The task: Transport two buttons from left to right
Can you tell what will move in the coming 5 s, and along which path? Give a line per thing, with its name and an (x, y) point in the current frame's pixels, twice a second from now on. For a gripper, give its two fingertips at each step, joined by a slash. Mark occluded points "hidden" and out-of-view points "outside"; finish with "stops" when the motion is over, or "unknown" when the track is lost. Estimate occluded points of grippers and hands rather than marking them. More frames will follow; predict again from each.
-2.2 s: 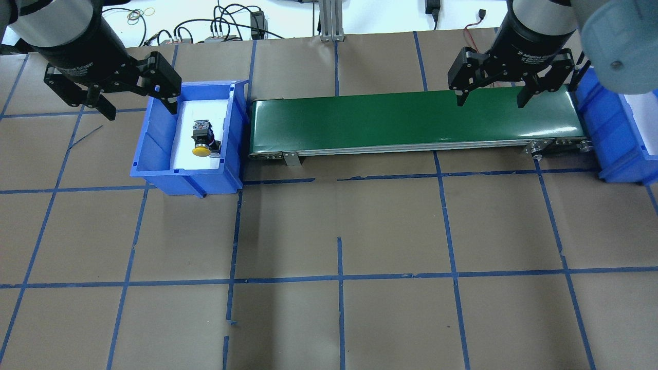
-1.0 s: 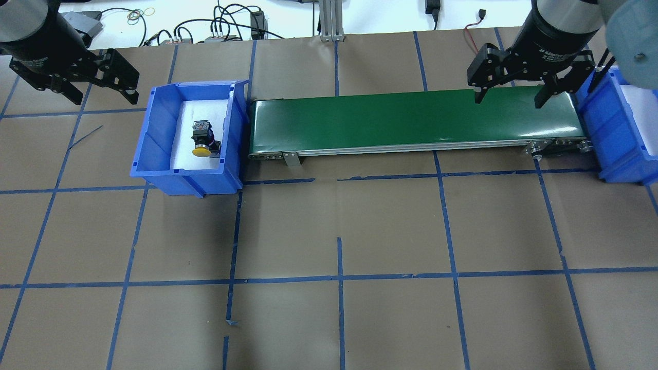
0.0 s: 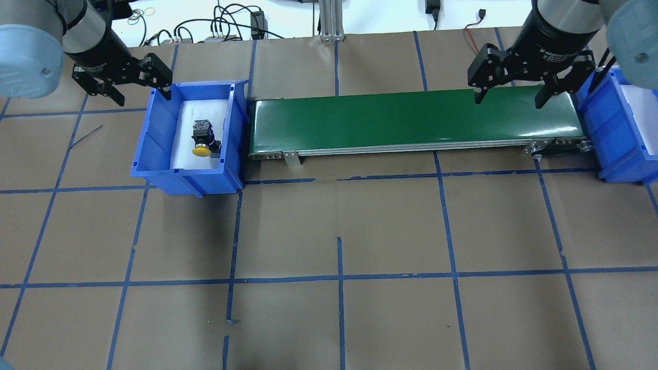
yellow push button: (203, 138) (203, 138) (203, 138) (203, 138) (203, 138) (203, 138) (202, 138) (202, 138) (202, 139) (193, 128) (200, 114)
robot's left gripper: (126, 102)/(169, 96) (158, 106)/(199, 100) (169, 117)/(208, 111) (170, 125)/(210, 119) (175, 131)/(213, 125) (178, 134)/(216, 129) (181, 136)/(218, 130) (183, 136)/(217, 132) (193, 137)/(209, 135) (187, 128)/(205, 126) (173, 105)/(192, 103)

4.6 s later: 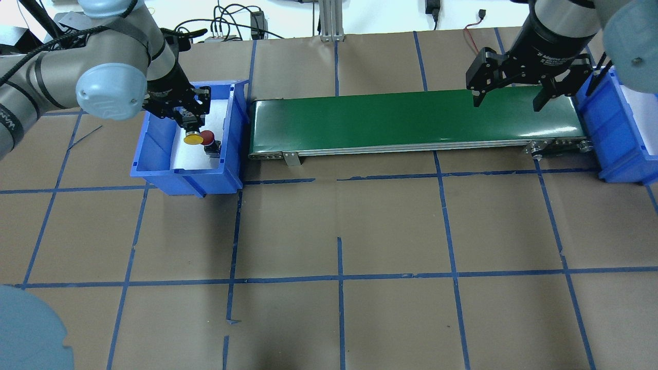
yellow push button: (191, 125) (203, 111) (226, 104) (267, 112) (281, 114) (287, 117) (291, 119) stops
robot's left gripper: (183, 123)/(201, 122) (176, 100)/(195, 99) (222, 100)/(242, 99) (260, 107)/(278, 106) (273, 110)/(289, 109) (280, 113)/(296, 112) (284, 114)/(299, 113) (281, 112)/(303, 110) (259, 102)/(298, 98) (208, 95)/(253, 93) (159, 104)/(210, 101)
robot's right gripper: (478, 102)/(532, 107) (478, 102)/(533, 107) (479, 103)/(534, 108) (479, 101)/(534, 104) (481, 87)/(535, 91) (482, 75)/(537, 80) (481, 60)/(535, 66) (460, 79)/(513, 83) stops

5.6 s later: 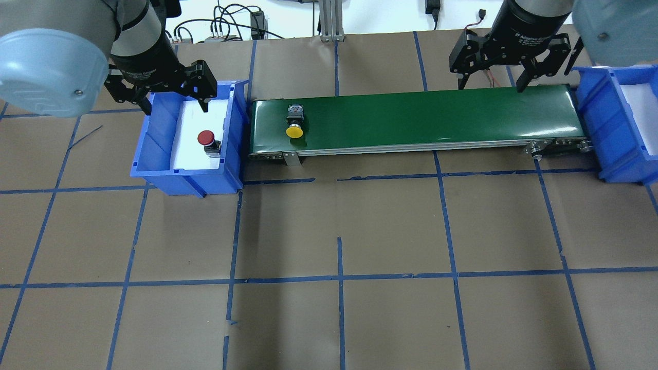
robot's left gripper: (152, 110)/(204, 107) (151, 110)/(203, 107) (149, 110)/(201, 107) (136, 108)/(188, 106) (124, 106)/(175, 106) (118, 106)/(170, 106) stops

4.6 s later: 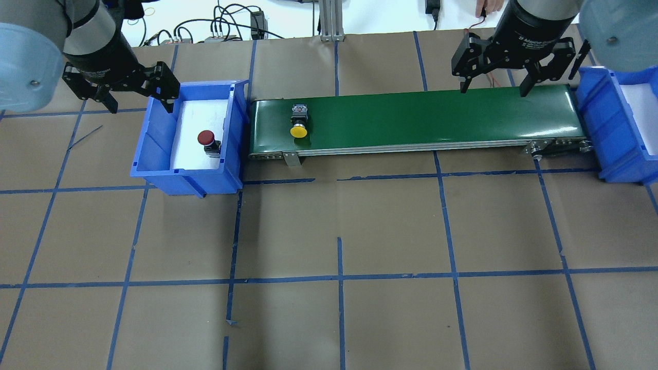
yellow push button: (299, 121) (304, 121) (310, 120) (315, 120) (320, 120) (326, 120) (331, 119) (337, 119) (341, 119) (346, 118) (352, 118)
robot's left gripper: (118, 109)/(169, 108) (117, 109)/(169, 108) (116, 108)/(168, 107) (118, 108)/(171, 108) (131, 116)/(182, 114) (122, 112)/(174, 110) (140, 117)/(193, 117) (121, 118)/(171, 123) (108, 120)/(160, 118) (129, 119)/(181, 117) (142, 120)/(193, 119)
robot's right gripper: (465, 89)/(519, 92) (464, 89)/(519, 92) (461, 93)/(515, 97) (456, 99)/(509, 102) (447, 118)/(498, 119) (446, 117)/(498, 118) (448, 116)/(500, 118) (451, 115)/(503, 116) stops

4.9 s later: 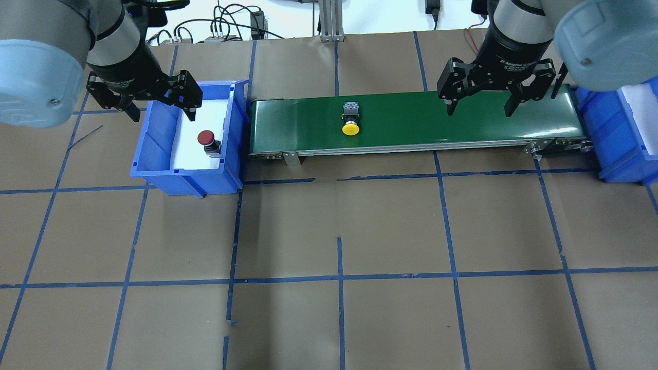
yellow push button: (351, 118) (356, 118) (360, 118) (366, 117) (371, 117) (376, 117) (382, 117) (387, 116) (393, 116) (398, 116) (404, 115)
robot's left gripper: (140, 117)/(191, 116) (147, 130)/(197, 129) (140, 114)/(191, 113) (139, 110)/(191, 109) (135, 108)/(187, 107) (127, 99)/(181, 98) (128, 101)/(182, 100) (129, 102)/(183, 101) stops
robot's right gripper: (451, 111)/(504, 113) (451, 111)/(504, 112) (453, 110)/(506, 111) (453, 111)/(506, 112) (453, 112)/(506, 114) (454, 112)/(507, 114) (455, 113)/(508, 114) (455, 113)/(508, 115) (454, 113)/(507, 115) (460, 107)/(514, 110) (529, 75)/(586, 81)

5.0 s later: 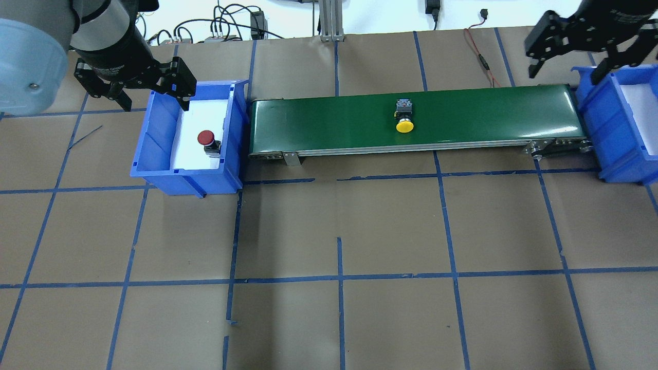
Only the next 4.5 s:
yellow push button: (404, 115) (410, 115) (416, 115) (422, 115) (428, 114) (434, 114) (440, 113) (445, 113) (451, 113) (457, 113)
robot's left gripper: (132, 107)/(185, 106) (132, 107)/(185, 106) (132, 106)/(185, 105) (130, 106)/(184, 106) (130, 106)/(183, 106) (127, 103)/(180, 103) (125, 99)/(176, 101) (155, 94)/(197, 95) (172, 104)/(209, 102) (178, 123)/(214, 121)
robot's right gripper: (534, 74)/(591, 81) (561, 79)/(618, 87) (544, 70)/(593, 73) (512, 71)/(550, 75) (480, 88)/(516, 90) (477, 92)/(513, 92) stops

